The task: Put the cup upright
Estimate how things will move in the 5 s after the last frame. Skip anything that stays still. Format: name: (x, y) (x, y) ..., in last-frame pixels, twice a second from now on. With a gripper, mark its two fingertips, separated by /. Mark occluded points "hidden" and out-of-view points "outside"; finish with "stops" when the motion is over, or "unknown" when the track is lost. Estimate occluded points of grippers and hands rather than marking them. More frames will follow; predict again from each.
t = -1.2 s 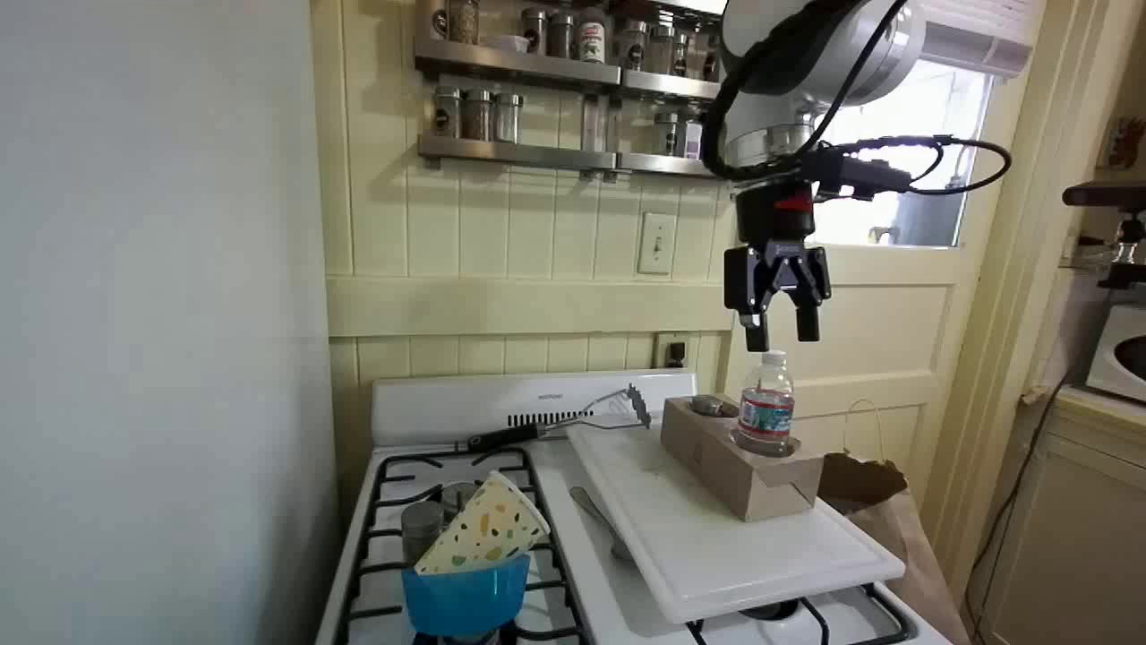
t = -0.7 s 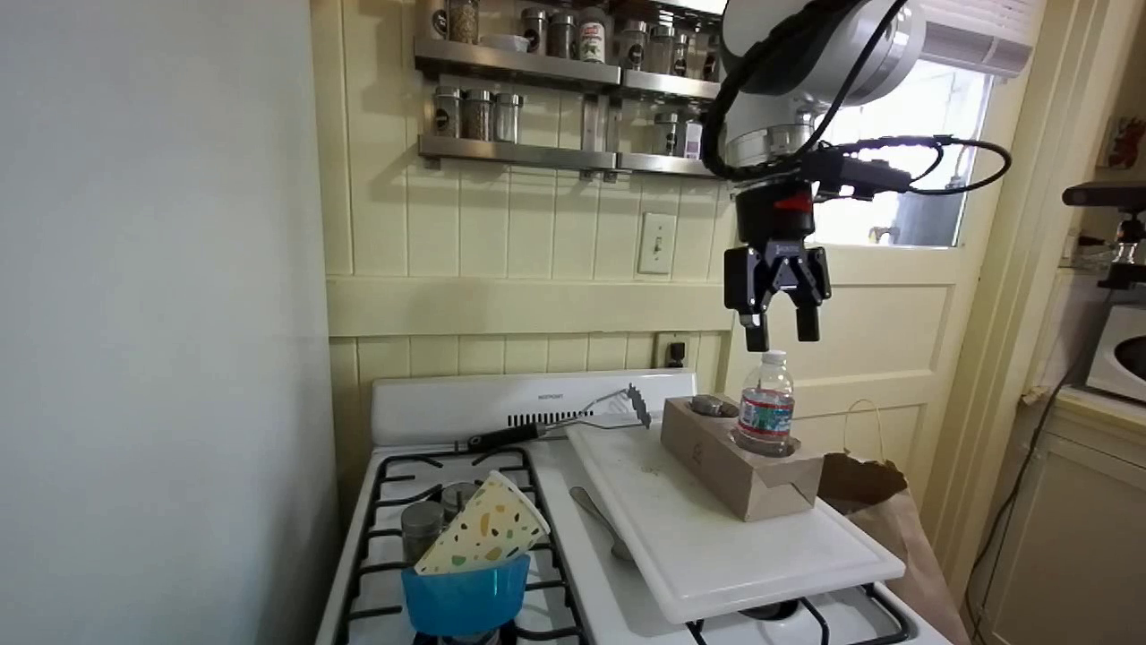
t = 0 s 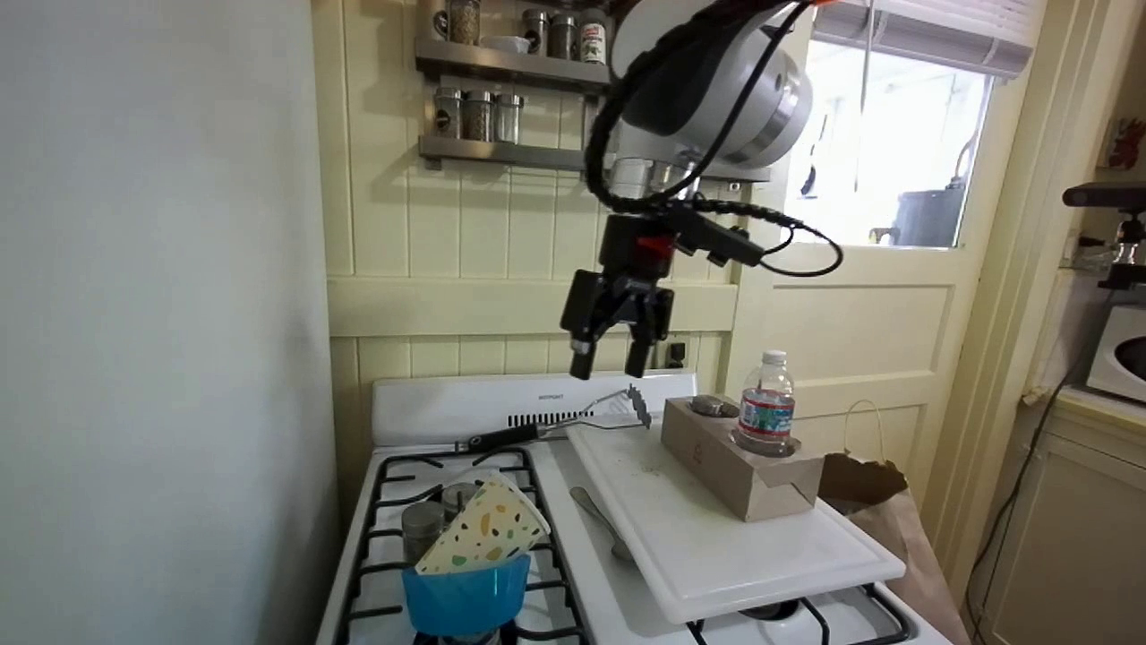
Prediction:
speckled paper cup: (480, 536) (480, 536) (477, 536) (473, 532) (530, 473) (588, 415) (659, 378) (688, 400) (680, 409) (671, 417) (666, 429)
gripper: (638, 374)/(589, 377) (550, 463)/(495, 464) (522, 506)/(471, 508) (487, 506)/(469, 507) (480, 497)/(479, 497) (580, 386)/(579, 386) (643, 362)/(642, 363) (668, 390)/(667, 391) (664, 399)/(663, 400) (652, 401)/(650, 402) (643, 422)/(642, 422)

